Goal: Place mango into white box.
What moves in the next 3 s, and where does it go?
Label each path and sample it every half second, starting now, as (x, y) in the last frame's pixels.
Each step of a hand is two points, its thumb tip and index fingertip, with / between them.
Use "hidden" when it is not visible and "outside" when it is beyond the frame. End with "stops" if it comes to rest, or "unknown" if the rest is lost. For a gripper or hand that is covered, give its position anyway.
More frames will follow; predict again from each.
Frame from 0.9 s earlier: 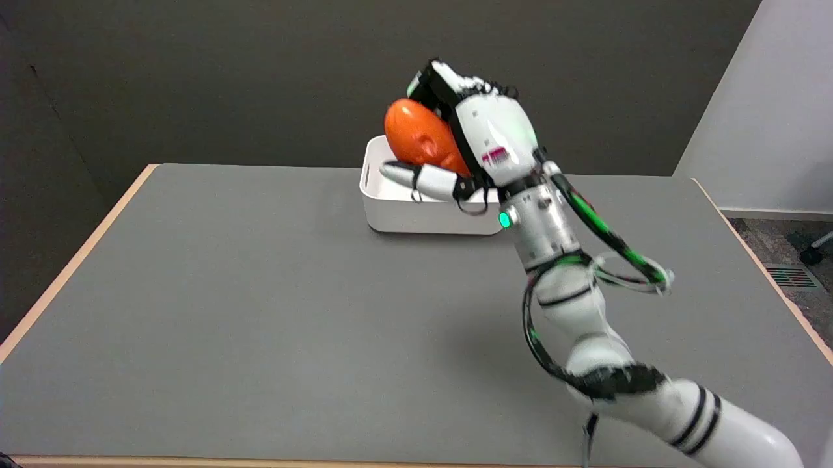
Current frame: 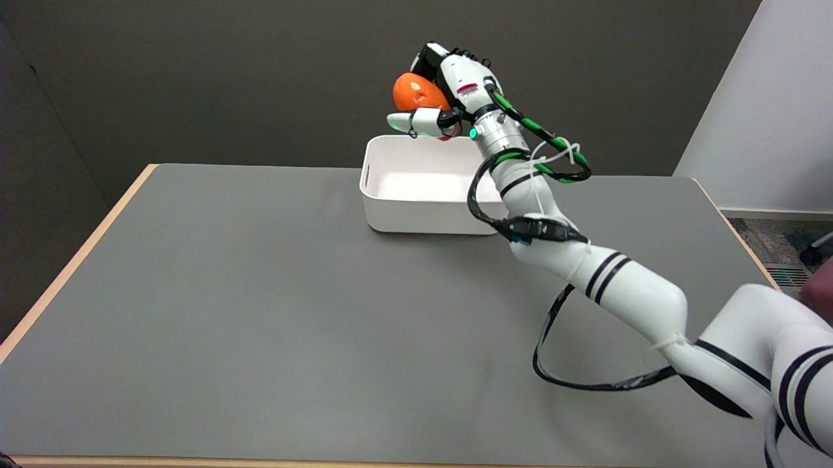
orange mango: (423, 100) (431, 129) (439, 157) (446, 186) stops
white five-fingered robot hand: (389, 120)/(413, 73) (400, 129)/(417, 82) (410, 138)/(421, 91) (420, 147)/(426, 100) (438, 143)/(452, 87) (482, 118)/(490, 91) (536, 117)/(541, 106)

